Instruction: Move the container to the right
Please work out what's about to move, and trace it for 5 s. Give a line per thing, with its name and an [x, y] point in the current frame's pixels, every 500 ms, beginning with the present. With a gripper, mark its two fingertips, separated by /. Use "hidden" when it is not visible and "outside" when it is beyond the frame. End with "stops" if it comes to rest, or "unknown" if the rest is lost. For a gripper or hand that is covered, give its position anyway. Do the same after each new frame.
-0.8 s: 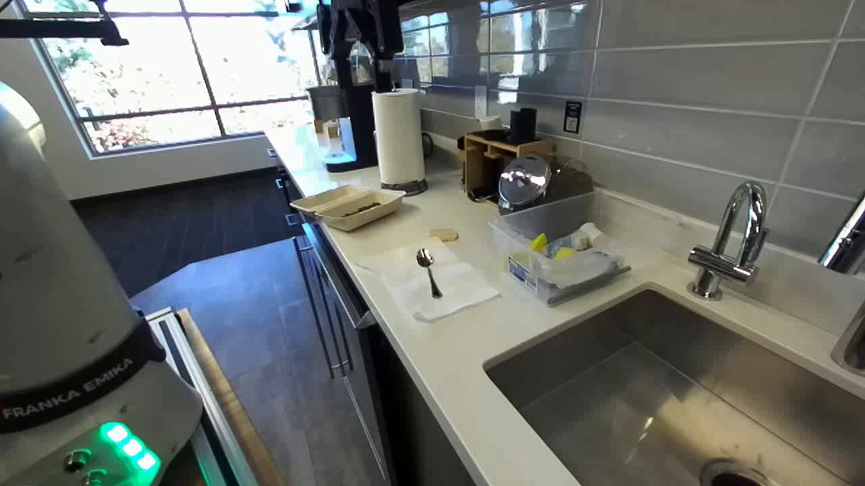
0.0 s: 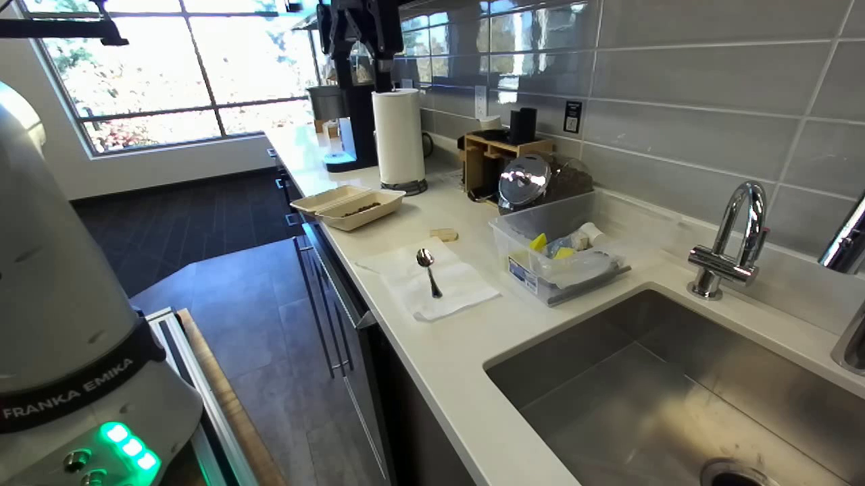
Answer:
gripper: [385, 92]/[349, 90] [390, 92]/[355, 90] [376, 132]/[345, 124] [368, 168]/[339, 160] [367, 186]/[341, 178] [381, 188]/[357, 180] [382, 187]/[358, 180] [389, 200]/[366, 191] [392, 209]/[372, 199] [394, 214]/[381, 207] [393, 211]/[390, 209]

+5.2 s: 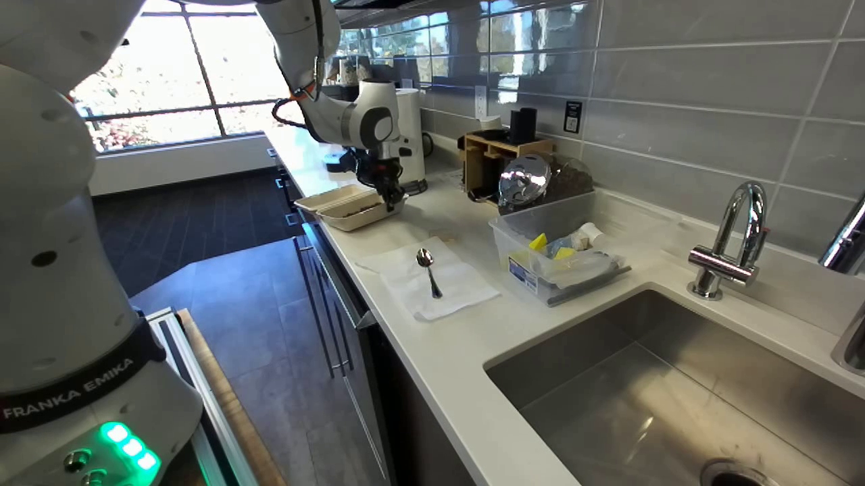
beige clamshell takeout container: [351, 207] [371, 209] [390, 212] [407, 213] [419, 213] [425, 212] stops
gripper: [392, 211]/[391, 210] [408, 206]/[407, 205] [428, 217]/[427, 217] [445, 224]/[445, 223] [447, 226]/[446, 226] [448, 227]/[448, 226] [453, 228]/[453, 227] [441, 214]/[437, 203] [432, 184]/[419, 168] [421, 154]/[402, 142] [376, 91]/[351, 93]

